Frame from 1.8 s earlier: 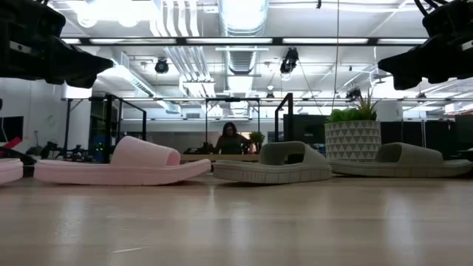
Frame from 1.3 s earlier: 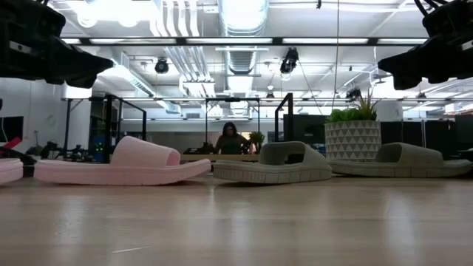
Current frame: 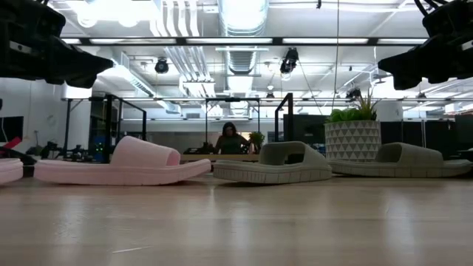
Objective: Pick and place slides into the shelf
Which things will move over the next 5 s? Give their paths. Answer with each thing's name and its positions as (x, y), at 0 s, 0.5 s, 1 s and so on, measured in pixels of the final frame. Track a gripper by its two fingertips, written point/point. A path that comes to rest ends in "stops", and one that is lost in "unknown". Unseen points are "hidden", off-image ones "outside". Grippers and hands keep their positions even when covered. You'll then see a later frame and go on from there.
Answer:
robot's left gripper: (108, 71)/(108, 71) (108, 70)/(108, 70) (108, 70)/(108, 70) (108, 70)/(108, 70) (112, 50)/(111, 49) (115, 35)/(107, 29) (116, 37)/(109, 32) (117, 41)/(109, 36) stops
robot's right gripper: (379, 66)/(379, 66) (379, 66)/(379, 66) (379, 66)/(379, 66) (378, 59)/(378, 59) (374, 29)/(372, 31) (339, 17)/(337, 30) (340, 58)/(350, 65) (361, 81)/(373, 77) (369, 113)/(380, 104) (389, 133)/(402, 122) (390, 149)/(403, 138)

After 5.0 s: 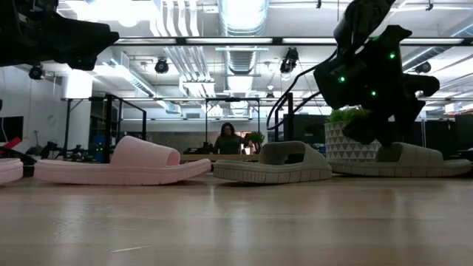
olive gray slide sandal: (401, 163) (401, 163) (393, 150) (386, 137) (355, 104) (307, 57) (271, 30) (260, 31) (259, 31) (256, 30) (253, 29)
robot's left gripper: (117, 41)/(110, 37) (117, 41)/(110, 37) (117, 41)/(110, 37) (117, 41)/(110, 37) (117, 41)/(110, 37) outside outside outside outside outside outside
robot's right gripper: (390, 149)/(403, 138) (398, 156)/(410, 145) (411, 154)/(411, 154) (400, 137)/(401, 136) (362, 93)/(362, 93) (322, 48)/(322, 48) (271, 28)/(271, 28) (268, 35)/(268, 35) (268, 35)/(268, 35) (263, 33)/(263, 33) (262, 33)/(263, 33)

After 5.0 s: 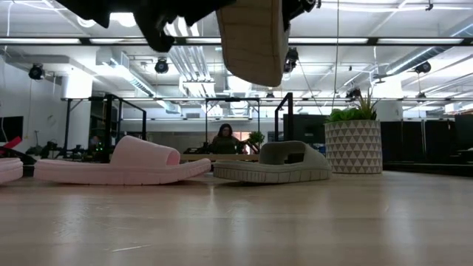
olive gray slide sandal: (253, 29) (232, 37) (214, 31) (199, 17) (205, 11) (210, 6) (216, 1) (216, 3) (209, 11) (198, 23) (192, 35)
robot's left gripper: outside (235, 27)/(234, 30) outside outside outside outside outside outside outside outside (206, 8)/(195, 13)
robot's right gripper: (262, 33)/(263, 33) (265, 23)/(268, 25) outside outside (261, 1)/outside (253, 11)/(253, 4) (247, 11)/(247, 6) (248, 12)/(248, 11) (254, 25)/(253, 24) (261, 52)/(261, 51) (259, 68)/(258, 66)

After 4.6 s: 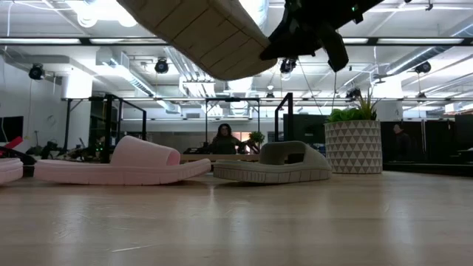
olive gray slide sandal: (196, 25) (191, 37) (190, 38) (190, 33) (182, 31) (176, 42) (166, 78) (155, 112) (152, 127) (148, 136) (145, 141)
robot's left gripper: outside (212, 14)/(201, 21) (217, 26)/(209, 35) (218, 32)/(217, 34) (214, 29)/(214, 29) (189, 28)/(189, 28) (170, 68)/(170, 68) (166, 100)/(166, 100) (156, 118)/(156, 118) (155, 124)/(155, 124) (154, 126)/(154, 127)
robot's right gripper: (261, 57)/(260, 55) (259, 68)/(258, 66) (259, 67)/(258, 65) (257, 63)/(256, 62) (257, 60)/(256, 53) (263, 43)/(266, 42) (262, 51)/(265, 51) (266, 61)/(268, 60) stops

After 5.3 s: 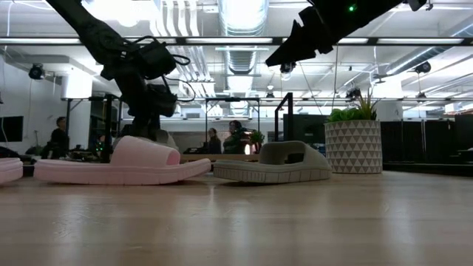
robot's left gripper: (155, 128)/(152, 134) (153, 125)/(147, 135) (153, 116)/(147, 125) (164, 96)/(159, 105) (163, 29)/(159, 34) outside outside (136, 14)/(123, 7) (137, 24)/(124, 22) (125, 17)/(113, 14) (122, 20)/(110, 17)
robot's right gripper: (268, 65)/(270, 64) (268, 65)/(270, 64) (268, 65)/(270, 64) (269, 67)/(271, 65) (269, 67)/(271, 66) (269, 67)/(271, 66) (272, 73)/(273, 75) (276, 66)/(274, 70) (274, 76)/(275, 78) (270, 101)/(273, 99) (289, 137)/(291, 125)

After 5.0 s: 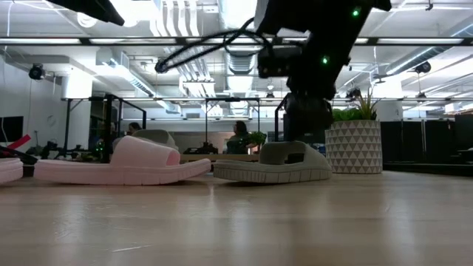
olive gray slide sandal: (275, 165) (276, 164) (281, 162) (286, 130) (281, 61) (270, 40) (257, 33) (249, 31) (245, 32) (213, 45) (206, 39)
robot's left gripper: (122, 20)/(110, 17) (122, 22)/(110, 19) (122, 22)/(110, 19) (129, 22)/(119, 21) (154, 13)/(144, 17) outside/(192, 7) (221, 1)/(215, 18) outside/(228, 4) (229, 0)/(228, 3) (196, 36)/(196, 39) (190, 16)/(190, 19)
robot's right gripper: (290, 139)/(291, 127) (286, 155)/(287, 141) (292, 155)/(293, 153) (292, 130)/(292, 130) (279, 65)/(279, 65) (262, 45)/(262, 45) (253, 41)/(253, 41) (248, 36)/(248, 36) (246, 35)/(246, 35) (249, 19)/(250, 17) outside

